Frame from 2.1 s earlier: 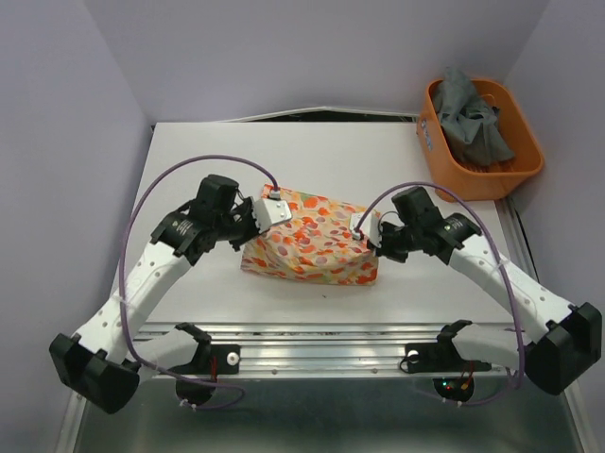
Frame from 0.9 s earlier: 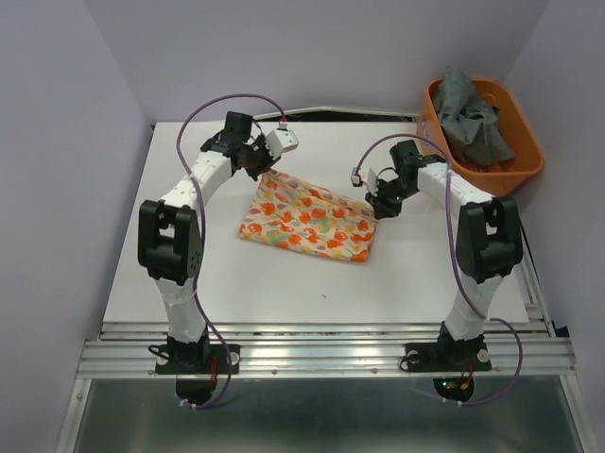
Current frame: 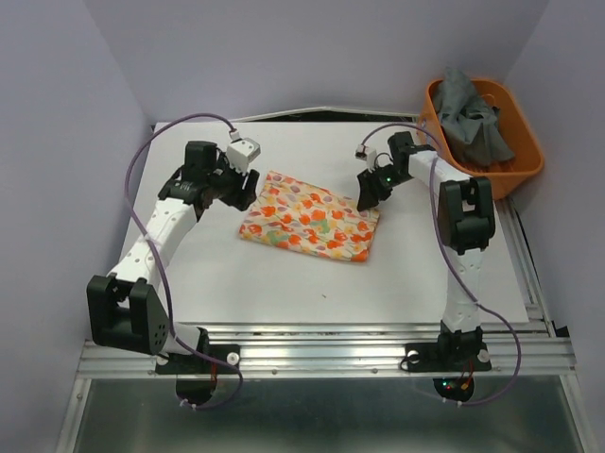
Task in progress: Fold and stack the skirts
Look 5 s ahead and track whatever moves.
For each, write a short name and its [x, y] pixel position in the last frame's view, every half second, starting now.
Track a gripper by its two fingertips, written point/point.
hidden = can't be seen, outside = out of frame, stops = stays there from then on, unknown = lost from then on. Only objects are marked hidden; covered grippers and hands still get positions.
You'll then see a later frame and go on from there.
orange floral skirt: [309, 218] [310, 233] [306, 229] [303, 226] [301, 223] [301, 223] [301, 222] [300, 220] [300, 218] [300, 218] [300, 233]
robot's left gripper: [241, 188]/[256, 198] [254, 238]/[254, 238] [258, 197]/[258, 197] [213, 145]/[242, 169] [289, 259]/[292, 278] [298, 277]/[299, 293] [301, 277]/[301, 278] [302, 264]/[302, 264] [301, 267]/[302, 277] [307, 268]/[307, 279] [307, 274]/[307, 274]
robot's right gripper: [359, 210]/[365, 205] [359, 245]/[360, 245] [336, 250]/[342, 256] [337, 205]/[348, 207] [319, 229]/[327, 227] [320, 240]/[328, 239] [320, 239]/[327, 238] [321, 240]/[327, 238] [322, 242]/[328, 240] stops

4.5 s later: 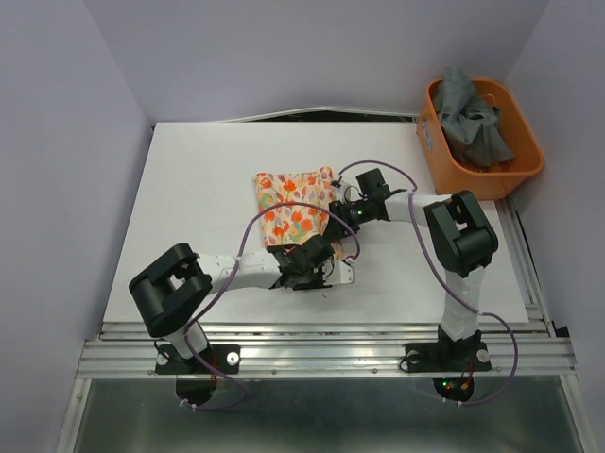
orange floral skirt: [300, 218] [300, 233] [301, 247] [306, 258] [303, 266] [300, 265] [298, 262] [297, 261] stops
robot's left gripper: [306, 268]/[307, 280] [307, 273]/[307, 273] [307, 294]/[307, 294] [314, 294]/[314, 294] [306, 250]/[306, 250] [302, 239]/[302, 239] [302, 234]/[302, 234] [301, 224]/[301, 230] [291, 198]/[294, 207] [281, 226]/[284, 228] [279, 235]/[281, 235]
robot's right gripper: [322, 242]/[328, 241] [323, 244]/[328, 242] [310, 195]/[319, 190] [302, 215]/[307, 210] [306, 238]/[308, 235] [309, 242]/[310, 240] [309, 243]/[310, 241] [309, 241]/[311, 238] [319, 208]/[324, 202] [323, 212]/[329, 210] [313, 250]/[319, 252]

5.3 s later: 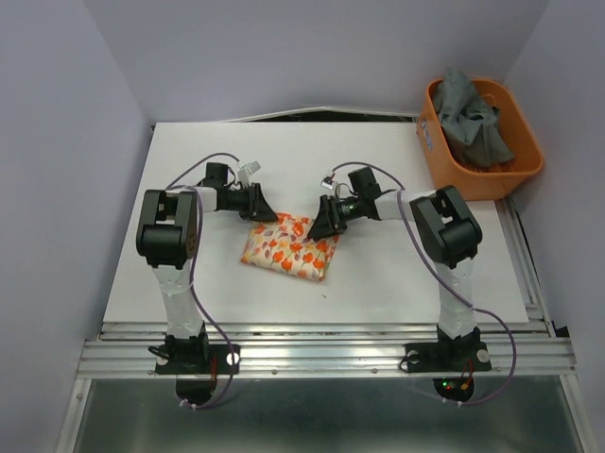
orange floral skirt: [290, 245] [292, 233] [290, 235] [289, 233] [288, 231] [284, 224] [261, 201] [228, 172] [221, 167] stops
robot's left gripper: [275, 218]/[278, 217] [271, 194]/[274, 195] [277, 246]/[279, 245] [253, 200]/[272, 205] [267, 223]/[295, 235] [276, 231]/[303, 241] [234, 197]/[261, 199] [219, 162]/[243, 168] [211, 140]/[235, 152] [197, 151]/[227, 160] [206, 203]/[234, 205]
robot's right gripper: [308, 235]/[314, 237] [306, 206]/[314, 208] [302, 251]/[308, 258] [295, 217]/[303, 222] [349, 196]/[369, 194] [360, 204]/[382, 204] [366, 201]/[388, 202] [369, 201]/[391, 202] [369, 201]/[390, 202] [371, 195]/[393, 194] [372, 196]/[393, 195]

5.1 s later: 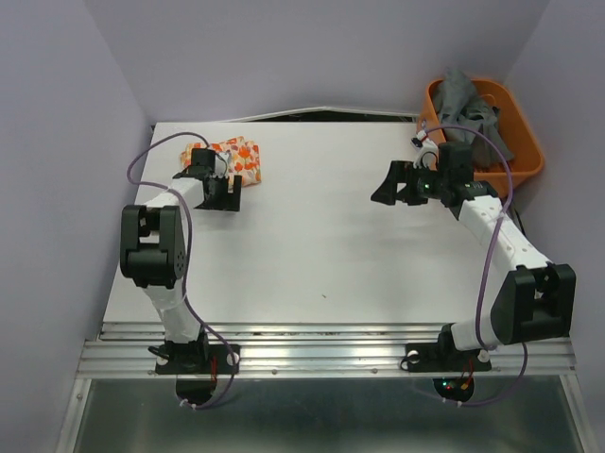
orange floral skirt: [221, 165] [220, 161] [222, 152] [221, 148] stops
grey pleated skirt: [470, 121] [470, 121] [470, 121] [470, 121] [470, 121] [470, 121] [470, 121] [469, 121] [466, 121] [473, 101] [451, 90]
robot's left gripper: [210, 207]/[237, 209] [209, 189]/[235, 190] [203, 178]/[228, 178] [207, 171]/[231, 169] [178, 113]/[214, 120] [184, 196]/[217, 206] [192, 193]/[224, 203] [198, 199]/[228, 207] [198, 197]/[229, 204] [199, 196]/[229, 203] [192, 190]/[224, 196]
robot's right gripper: [372, 196]/[394, 196] [372, 199]/[395, 199] [373, 201]/[395, 200] [373, 199]/[396, 198] [406, 141]/[435, 136] [451, 139]/[483, 139] [461, 106]/[491, 108] [452, 86]/[476, 93] [449, 96]/[461, 101] [474, 60]/[474, 60] outside

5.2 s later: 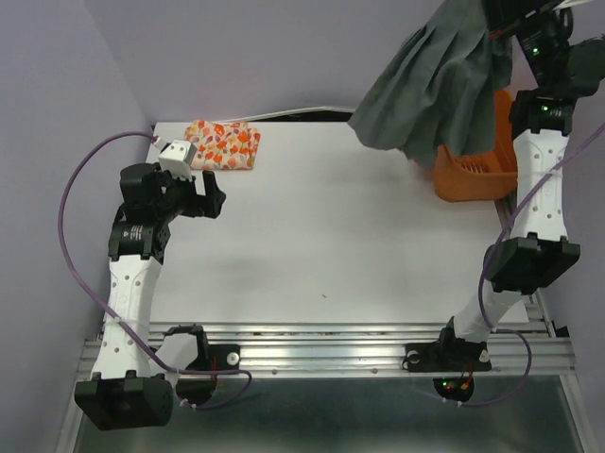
grey pleated skirt: [439, 87] [339, 191] [359, 260] [364, 269] [364, 269] [359, 266] [310, 230] [287, 217] stops
robot's left gripper: [193, 188]/[224, 194] [195, 185]/[226, 191] [216, 200]/[239, 213] [283, 181]/[296, 197] [336, 184]/[346, 197] [330, 211]/[330, 211] [286, 176]/[286, 176] [279, 201]/[279, 201] [273, 192]/[273, 192] [263, 196]/[264, 197] [236, 203]/[250, 212]
robot's right gripper: outside [340, 134]/[340, 134] [385, 266]/[385, 239] [377, 239]/[387, 216] [372, 238]/[386, 228] [377, 236]/[382, 232] [367, 193]/[387, 183] [347, 216]/[369, 201] [325, 203]/[348, 192] [333, 203]/[346, 195] [337, 203]/[350, 195]

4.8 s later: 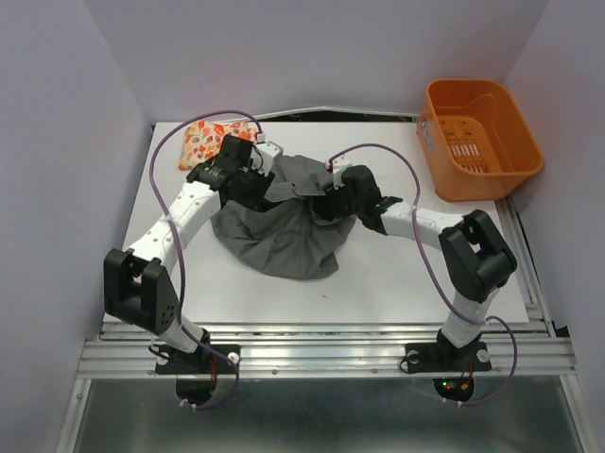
grey pleated skirt: [285, 217] [285, 217] [292, 198] [303, 159] [313, 120] [318, 123] [328, 202] [329, 235] [329, 246] stops
robot's left gripper: [249, 196]/[260, 203] [228, 200]/[242, 208] [227, 159]/[234, 163] [235, 127]/[235, 127] [245, 56]/[245, 56] [254, 120]/[254, 120] [257, 216]/[260, 221] [252, 251]/[258, 274] [260, 262]/[261, 289] [256, 213]/[268, 224] [262, 192]/[275, 196]
robot's right gripper: [335, 202]/[347, 195] [349, 198]/[362, 189] [367, 139]/[377, 131] [377, 102]/[377, 102] [385, 42]/[385, 42] [388, 115]/[390, 113] [385, 230]/[390, 217] [395, 278]/[393, 246] [366, 278]/[367, 247] [365, 214]/[376, 199] [373, 216]/[385, 203]

